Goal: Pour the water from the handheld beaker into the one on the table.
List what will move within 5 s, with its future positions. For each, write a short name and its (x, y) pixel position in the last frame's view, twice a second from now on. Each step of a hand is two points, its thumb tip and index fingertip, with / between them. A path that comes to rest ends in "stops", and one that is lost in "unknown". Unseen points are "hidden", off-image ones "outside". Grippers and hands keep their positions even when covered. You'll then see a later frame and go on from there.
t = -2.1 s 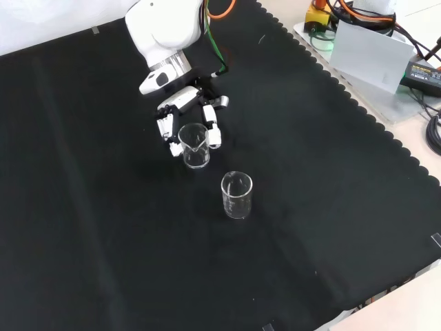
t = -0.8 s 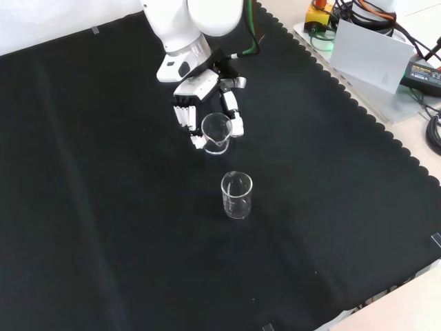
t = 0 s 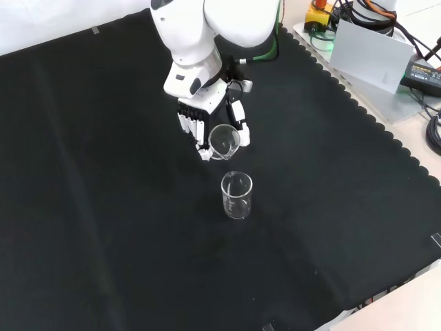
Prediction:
clear glass beaker: (223, 142) (225, 145) (227, 147) (228, 150) (229, 152) (231, 151) (233, 152) (236, 153) (238, 154) stops
white and black robot hand: (244, 143)/(207, 157) (245, 145)/(209, 160) (246, 148)/(210, 163) (247, 150)/(211, 165) (248, 150)/(212, 166) (249, 149)/(214, 165) (251, 149)/(216, 166) (253, 150)/(218, 167) stops

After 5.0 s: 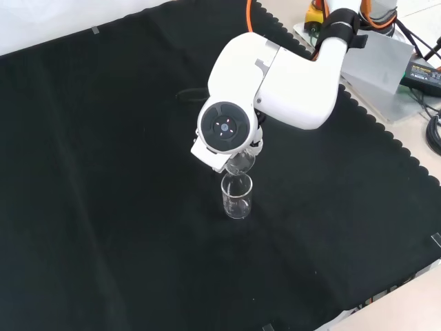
white and black robot hand: (256, 152)/(220, 170) (256, 152)/(221, 170) (256, 152)/(221, 170) (255, 153)/(221, 170) (254, 154)/(221, 171) (254, 155)/(222, 172) (255, 157)/(223, 174) stops

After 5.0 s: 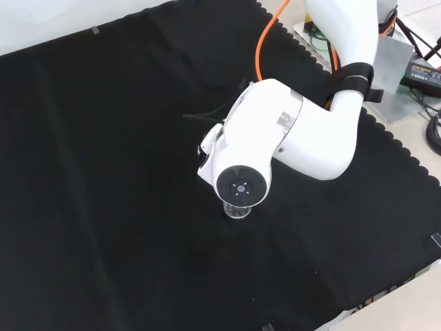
white and black robot hand: (255, 160)/(223, 177) (255, 158)/(223, 175) (256, 158)/(224, 175) (258, 158)/(226, 175) (258, 159)/(226, 176) (257, 159)/(225, 176) (257, 159)/(225, 176) (258, 159)/(226, 176) (257, 157)/(226, 174) (259, 149)/(227, 167) (252, 142)/(216, 161)

